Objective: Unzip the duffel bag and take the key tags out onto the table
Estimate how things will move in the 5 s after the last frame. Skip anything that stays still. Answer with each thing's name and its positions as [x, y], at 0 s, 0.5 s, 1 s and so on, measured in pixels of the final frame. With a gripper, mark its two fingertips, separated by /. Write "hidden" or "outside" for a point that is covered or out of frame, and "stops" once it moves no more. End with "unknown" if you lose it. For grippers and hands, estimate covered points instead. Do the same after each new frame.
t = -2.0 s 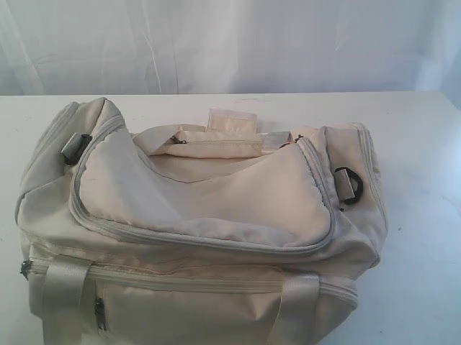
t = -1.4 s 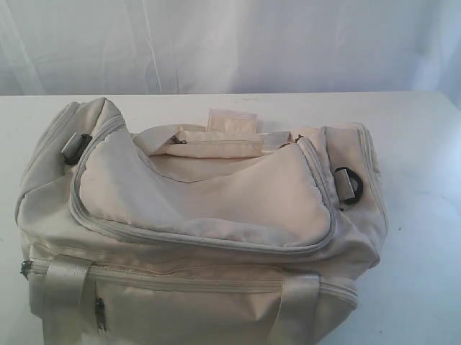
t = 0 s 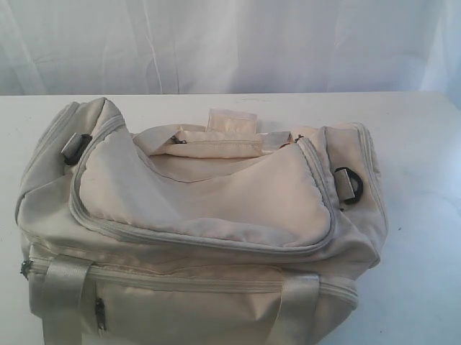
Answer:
robot's left gripper: outside outside outside outside outside outside [181, 103]/[183, 102] [253, 132]/[275, 126] [270, 150]/[293, 144] [286, 129]/[289, 128] [281, 98]/[283, 97]
robot's right gripper: outside outside outside outside outside outside [456, 174]/[456, 174] [435, 186]/[435, 186] [426, 185]/[426, 185] [428, 185]/[428, 185] [415, 167]/[415, 167]

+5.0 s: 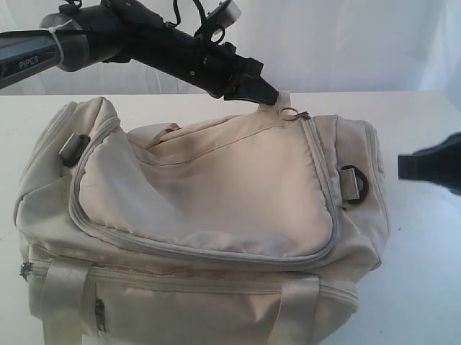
robot's left gripper: [281, 98]/[283, 97] [280, 92]/[283, 91] [279, 82]/[281, 81] [279, 81]/[281, 80] [279, 81]/[281, 80] [277, 80]/[279, 79] [275, 78]/[278, 77] [273, 78]/[276, 77] [271, 78]/[273, 77] [270, 80]/[272, 79] [267, 84]/[270, 83]
robot's right gripper: [415, 167]/[415, 167] [337, 72]/[337, 72] [282, 98]/[305, 88] [275, 106]/[300, 94] [265, 111]/[285, 103] [280, 97]/[295, 91] [296, 119]/[297, 118] [307, 118]/[308, 118] [327, 163]/[329, 162] [329, 225]/[331, 225] [310, 256]/[311, 256]

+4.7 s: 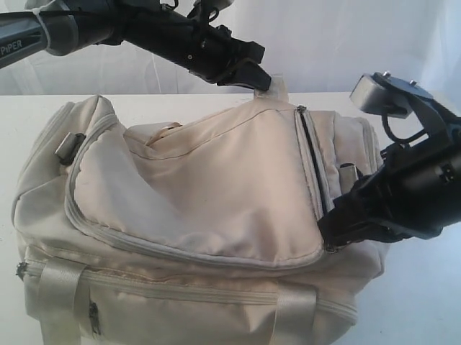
robot's left gripper: [269, 81]/[272, 80] [266, 86]/[272, 83] [234, 71]/[260, 65] [193, 100]/[216, 98] [213, 315]/outside [363, 324]/outside [336, 282]/[387, 326] [309, 253]/[358, 290] [315, 240]/[362, 273] [324, 244]/[338, 253] [326, 227]/[331, 230]
robot's right gripper: [321, 237]/[323, 237] [310, 262]/[311, 261] [295, 266]/[326, 251] [347, 195]/[386, 180] [319, 204]/[358, 196] [309, 212]/[331, 209] [307, 187]/[310, 186] [300, 182]/[303, 182] [297, 180]/[299, 180] stops

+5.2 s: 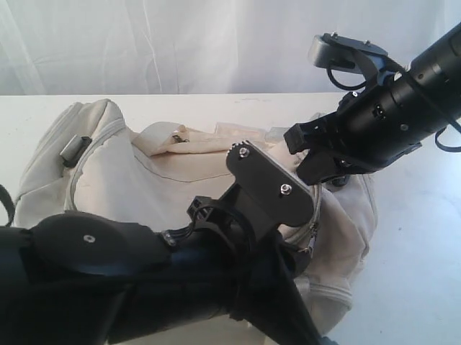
robot's left gripper: [309, 250]/[314, 253] [270, 262]/[274, 266] [222, 268]/[226, 271] [159, 256]/[163, 258] [113, 244]/[117, 245] [116, 248]/[120, 249] [99, 246]/[102, 246] [60, 231]/[64, 232] outside/[3, 186] outside [36, 182]/[40, 184]
robot's right gripper: [299, 178]/[302, 178] [302, 179]/[305, 179] [304, 179]/[307, 179] [305, 179]/[308, 179] [307, 178]/[310, 178] [308, 178]/[311, 178] [323, 180]/[326, 180] [324, 179]/[327, 179] [323, 178]/[326, 178] [291, 162]/[330, 157] [214, 119]/[244, 88]

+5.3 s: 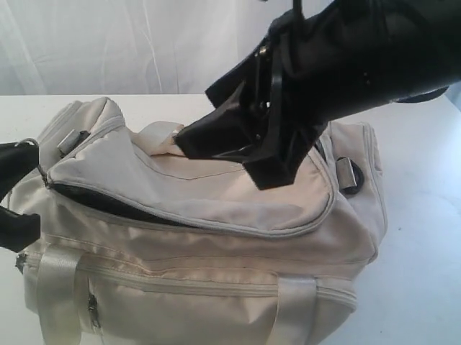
robot's left gripper: [19, 147]/[24, 148] [95, 170]/[99, 170] [66, 190]/[69, 190] [43, 167]/[47, 167] [26, 181]/[29, 182] [4, 177]/[8, 179] [23, 161]/[27, 162] [75, 125]/[78, 126] [111, 84]/[114, 84] [130, 90]/[136, 90] [61, 45]/[86, 47]
robot's right gripper: [181, 145]/[208, 101] [113, 228]/[136, 169] [116, 216]/[144, 164] [61, 255]/[94, 200] [70, 239]/[82, 219] [76, 244]/[86, 229] [79, 259]/[82, 255] [80, 262]/[83, 258] [85, 272]/[88, 268] [87, 275]/[89, 271] [88, 293]/[91, 289]

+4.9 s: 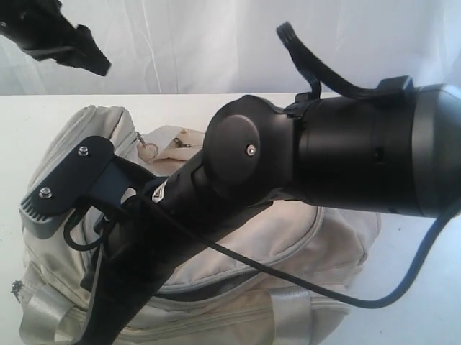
beige duffel bag: [198, 229] [197, 229] [197, 229] [198, 225] [198, 219] [198, 213] [198, 222] stops
robot's left gripper: [86, 64]/[118, 68] outside outside outside outside [0, 261]/[3, 263] [0, 259]/[3, 260] [1, 258]/[3, 259] [3, 263]/[6, 265] stops
robot's right gripper: [88, 293]/[91, 289] [63, 296]/[98, 245] [205, 272]/[222, 217] [225, 285]/[234, 235] [220, 204]/[220, 203] [262, 75]/[262, 74] [257, 83]/[287, 63] [247, 43]/[261, 39] [179, 158]/[179, 158] [199, 132]/[199, 132] [251, 99]/[251, 99]

